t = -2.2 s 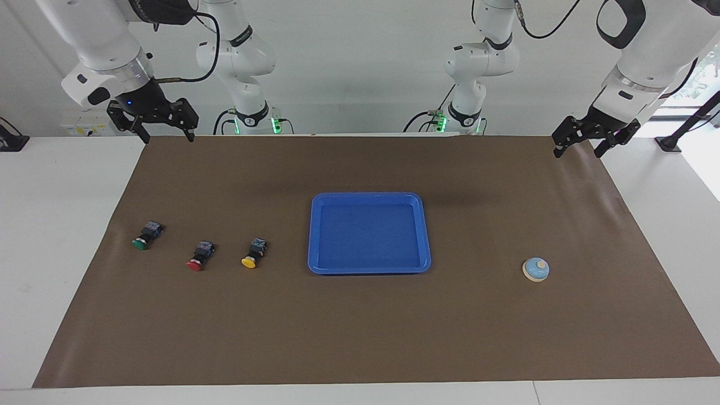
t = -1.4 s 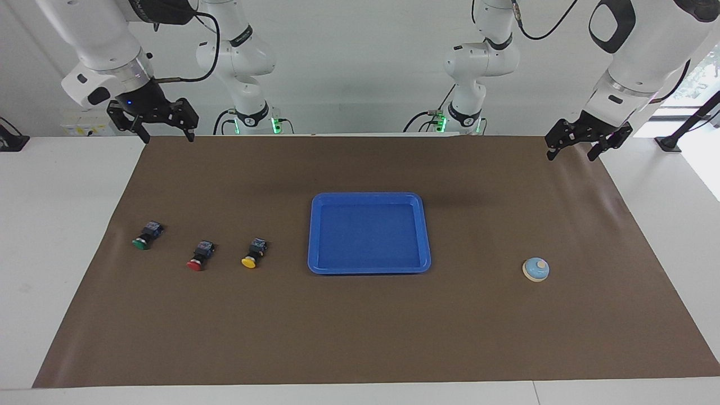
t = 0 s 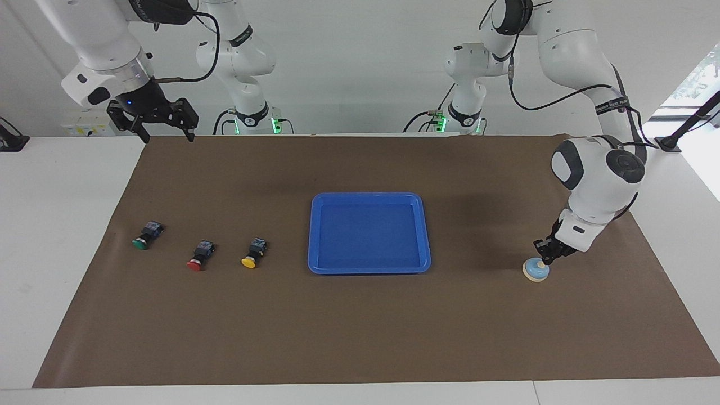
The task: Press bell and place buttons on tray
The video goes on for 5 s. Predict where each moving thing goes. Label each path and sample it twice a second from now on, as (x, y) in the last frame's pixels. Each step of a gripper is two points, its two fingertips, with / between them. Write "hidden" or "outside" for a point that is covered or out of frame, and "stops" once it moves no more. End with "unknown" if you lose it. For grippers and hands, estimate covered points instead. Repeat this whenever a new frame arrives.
yellow push button: (254, 253) (254, 253) (254, 253) (254, 253) (254, 253) (254, 253) (254, 253) (254, 253) (253, 253) (267, 243) (304, 223)
robot's left gripper: (550, 261)/(551, 261) (546, 267)/(546, 267) (546, 265)/(546, 265) (565, 210)/(566, 210) (554, 156)/(585, 152) (548, 147)/(582, 144) stops
robot's right gripper: (148, 139)/(190, 138) (148, 139)/(190, 138) (148, 139)/(190, 138) (142, 138)/(183, 138) (153, 144)/(194, 145) (219, 206)/(255, 210) (240, 247)/(272, 251) (240, 249)/(270, 254) (247, 251)/(265, 254) (252, 245)/(266, 247) (319, 209)/(333, 212)

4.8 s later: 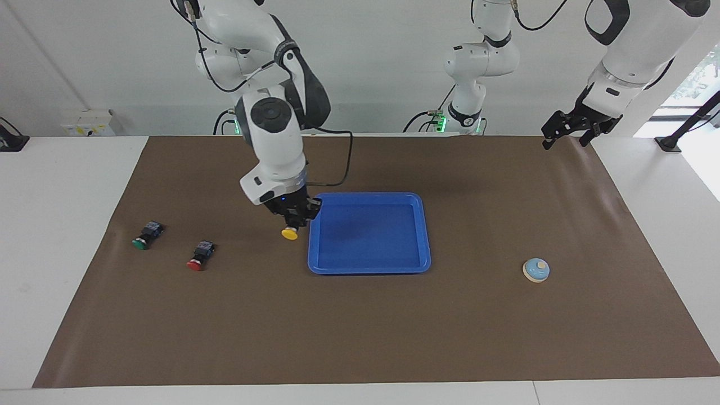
yellow push button: (292, 225) (323, 219) (337, 219) (332, 224) stops
red push button: (200, 255) (200, 255) (200, 255) (200, 255) (200, 255) (200, 255) (200, 255) (200, 255) (200, 255) (203, 255) (249, 238)
robot's right gripper: (291, 221)/(305, 223) (336, 208)/(350, 210) (334, 218)/(347, 220) (328, 223)/(340, 226) (319, 218)/(344, 225) (269, 213)/(300, 223) (186, 225)/(216, 235) (181, 244)/(209, 253) (185, 251)/(213, 257) (194, 255)/(208, 258) (215, 242)/(230, 245)

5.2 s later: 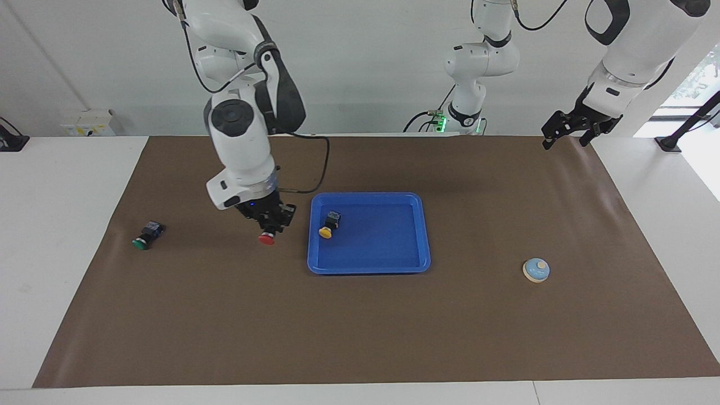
red push button: (270, 231) (340, 216) (353, 221) (359, 228) stops
green push button: (147, 235) (147, 235) (147, 235) (147, 235) (147, 235) (147, 235) (147, 235) (147, 235) (147, 235) (146, 235) (180, 231)
robot's right gripper: (262, 227)/(278, 230) (338, 210)/(353, 213) (357, 229)/(371, 232) (350, 226)/(367, 230) (313, 208)/(343, 220) (209, 214)/(240, 227) (140, 225)/(168, 237) (125, 226)/(150, 237) (131, 228)/(157, 238) (143, 231)/(157, 236) (147, 231)/(159, 235)

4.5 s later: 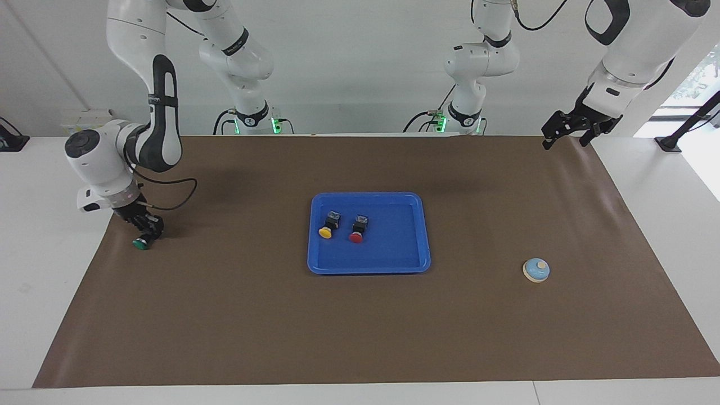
green push button: (146, 235) (182, 231) (222, 226) (333, 205) (377, 218) (383, 219) stops
robot's right gripper: (143, 231)/(156, 236) (148, 231)/(160, 234) (221, 219)/(236, 222) (332, 197)/(346, 200) (378, 217)/(391, 220) (378, 219)/(390, 222) (376, 212)/(392, 216) (369, 200)/(398, 209) (306, 198)/(339, 209) (226, 186)/(264, 192) (164, 153)/(205, 153)

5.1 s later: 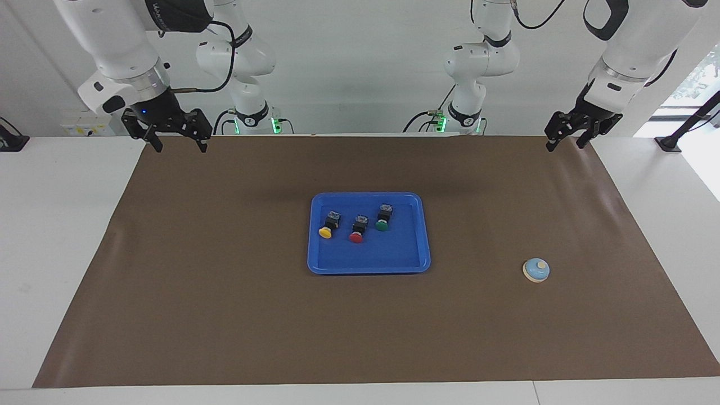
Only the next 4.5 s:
robot's left gripper: (553, 147)/(582, 143) (563, 194)/(564, 194) (557, 249)/(557, 249) (555, 260)/(556, 260) (551, 266)/(551, 266) (548, 268)/(549, 268) (557, 254)/(557, 254) (569, 196)/(583, 194) (559, 159)/(593, 154) (551, 160)/(585, 155)

